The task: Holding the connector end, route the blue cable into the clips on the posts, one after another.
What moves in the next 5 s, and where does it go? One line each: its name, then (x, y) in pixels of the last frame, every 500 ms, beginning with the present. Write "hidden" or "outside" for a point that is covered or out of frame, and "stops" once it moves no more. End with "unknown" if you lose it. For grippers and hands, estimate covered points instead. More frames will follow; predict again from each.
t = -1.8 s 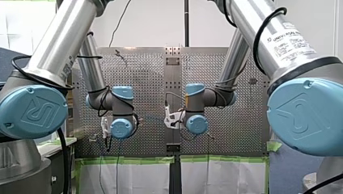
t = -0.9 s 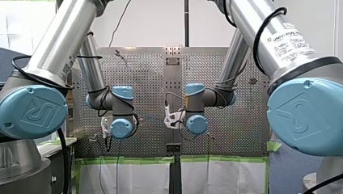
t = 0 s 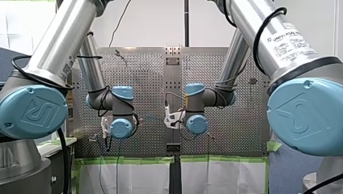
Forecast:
blue cable: (120, 143) (120, 143) (120, 143) (120, 143) (120, 143) (119, 143) (118, 144) (115, 149) (114, 148) (114, 143) (112, 134)
robot's left gripper: (135, 118) (135, 118) (135, 118) (135, 118) (135, 118) (135, 118) (133, 123) (129, 137) (130, 132) (126, 123) (126, 108)
robot's right gripper: (183, 115) (183, 115) (183, 115) (183, 115) (183, 115) (183, 115) (182, 117) (186, 138) (184, 140) (174, 120) (169, 96)

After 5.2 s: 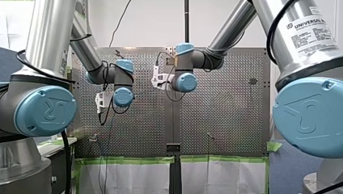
blue cable: (111, 129) (110, 121) (106, 114) (102, 108) (98, 104) (94, 103) (92, 103) stops
robot's left gripper: (125, 100) (122, 81) (118, 63) (115, 46) (113, 47) (108, 48) (108, 50) (107, 51) (107, 52) (105, 54) (106, 52)
robot's right gripper: (167, 85) (163, 78) (159, 71) (153, 59) (148, 47) (145, 51) (141, 52) (141, 52) (143, 53) (142, 56) (145, 55)

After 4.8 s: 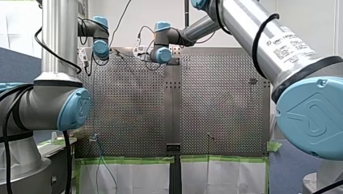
blue cable: (91, 105) (90, 104) (89, 104) (89, 104) (90, 104) (92, 103) (94, 102) (101, 102) (108, 101) (104, 100) (104, 100)
robot's left gripper: (105, 55) (108, 54) (110, 57) (109, 57) (110, 57) (107, 56) (108, 62) (106, 65) (108, 52) (113, 49) (116, 49)
robot's right gripper: (144, 56) (146, 54) (149, 56) (152, 58) (152, 59) (153, 60) (154, 55) stops

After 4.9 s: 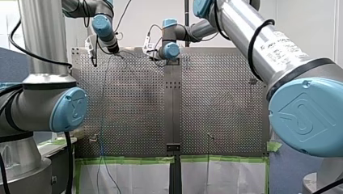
robot's left gripper: (116, 49) (118, 49) (119, 51) (125, 51) (125, 57) (127, 56) (125, 51) (126, 55) (129, 52) stops

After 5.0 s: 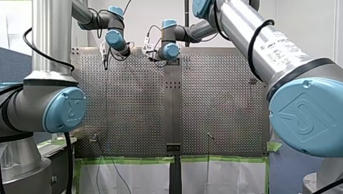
blue cable: (107, 101) (104, 99) (102, 98) (104, 98) (106, 99) (110, 101) (114, 102) (116, 103) (118, 104) (120, 106) (120, 107)
robot's left gripper: (128, 51) (132, 59) (139, 68) (141, 76) (146, 89) (147, 97) (154, 105) (157, 121) (161, 125) (167, 137) (172, 143)
robot's right gripper: (152, 57) (155, 62) (159, 75) (161, 83) (164, 93) (169, 101) (171, 108) (176, 117) (183, 127) (189, 134) (195, 135)

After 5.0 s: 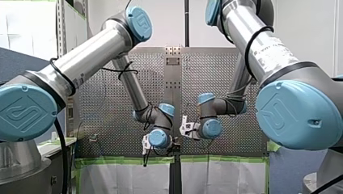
blue cable: (120, 107) (121, 108) (122, 108) (126, 108) (129, 107) (130, 107) (131, 107) (133, 107) stops
robot's left gripper: (172, 143) (180, 147) (189, 153) (199, 140) (199, 137) (202, 145) (207, 140) (212, 143) stops
robot's right gripper: (195, 135) (204, 134) (208, 134) (214, 138) (223, 139) (229, 138) (231, 144) stops

